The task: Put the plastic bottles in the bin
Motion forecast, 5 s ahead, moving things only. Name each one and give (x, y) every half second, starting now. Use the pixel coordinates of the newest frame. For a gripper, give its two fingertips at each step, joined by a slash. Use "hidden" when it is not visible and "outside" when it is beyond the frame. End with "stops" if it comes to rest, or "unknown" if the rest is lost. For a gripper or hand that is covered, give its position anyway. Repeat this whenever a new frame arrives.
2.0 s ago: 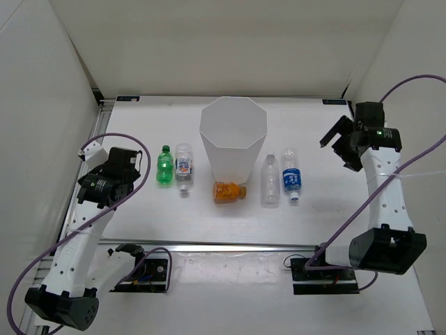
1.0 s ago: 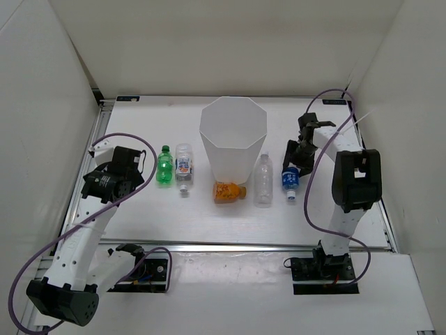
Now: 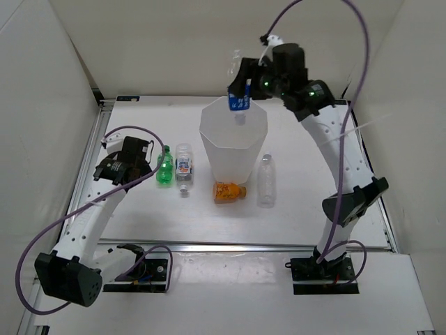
green bottle: (164, 166) (164, 166) (164, 166) (164, 166) (173, 137) (235, 131) hidden hidden hidden hidden hidden
clear unlabelled bottle: (266, 180) (266, 180) (267, 180) (266, 180) (265, 180) (268, 180) (268, 179) (268, 179) (271, 169) (282, 104) (238, 124)
robot's left gripper: (117, 186)/(140, 174) (135, 163)/(157, 154) (148, 162)/(168, 154) (159, 172)/(172, 166) (162, 82)/(176, 73) (234, 107)/(256, 106) (156, 114)/(182, 106) (142, 150)/(167, 139) (134, 158)/(159, 146) (136, 159)/(159, 147) (142, 155)/(164, 145)
robot's right gripper: (229, 88)/(248, 88) (249, 95)/(276, 93) (262, 117)/(290, 113) (274, 120)/(303, 117) (275, 125)/(303, 123) (279, 126)/(306, 129) (275, 164)/(299, 170) (260, 173)/(281, 180) (265, 178)/(275, 182) (274, 92)/(287, 97) (235, 106)/(259, 108)

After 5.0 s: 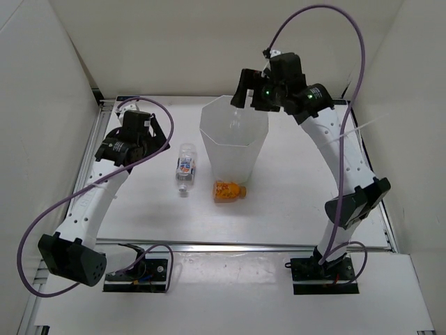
clear unlabelled bottle: (238, 123) (247, 134) (247, 134) (242, 133) (240, 132) (240, 132) hidden hidden hidden hidden hidden
clear bottle with white, blue and orange label: (185, 168) (185, 168) (189, 168) (181, 153) (180, 105) (215, 79) (234, 125) (238, 133) (238, 133) (238, 129) (236, 128)
white octagonal bin: (234, 137) (233, 137) (233, 137) (229, 136) (227, 135) (227, 135) (227, 135) (227, 135) (227, 135) (227, 133) (227, 131)
robot's left gripper: (140, 155)/(163, 145) (163, 156)/(185, 151) (179, 163)/(198, 160) (178, 168)/(189, 165) (171, 106)/(184, 104) (219, 83)/(239, 84) (151, 92)/(177, 87) (118, 124)/(143, 113) (117, 142)/(142, 131) (119, 156)/(144, 145) (117, 159)/(143, 149)
robot's right gripper: (233, 101)/(257, 104) (258, 94)/(285, 95) (266, 104)/(293, 104) (275, 107)/(303, 108) (272, 114)/(298, 116) (273, 118)/(298, 121) (248, 171)/(269, 153) (225, 207)/(234, 182) (214, 204)/(223, 182) (220, 194)/(232, 175) (222, 192)/(232, 180)

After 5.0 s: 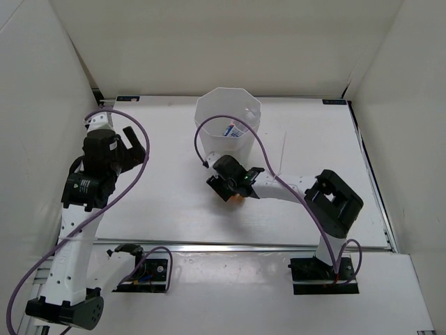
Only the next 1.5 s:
small orange bottle: (231, 193) (231, 156) (225, 100) (215, 126)
robot's right gripper: (222, 192)/(232, 181) (198, 184)/(211, 171) (212, 86)/(231, 81) (224, 100)/(251, 96)

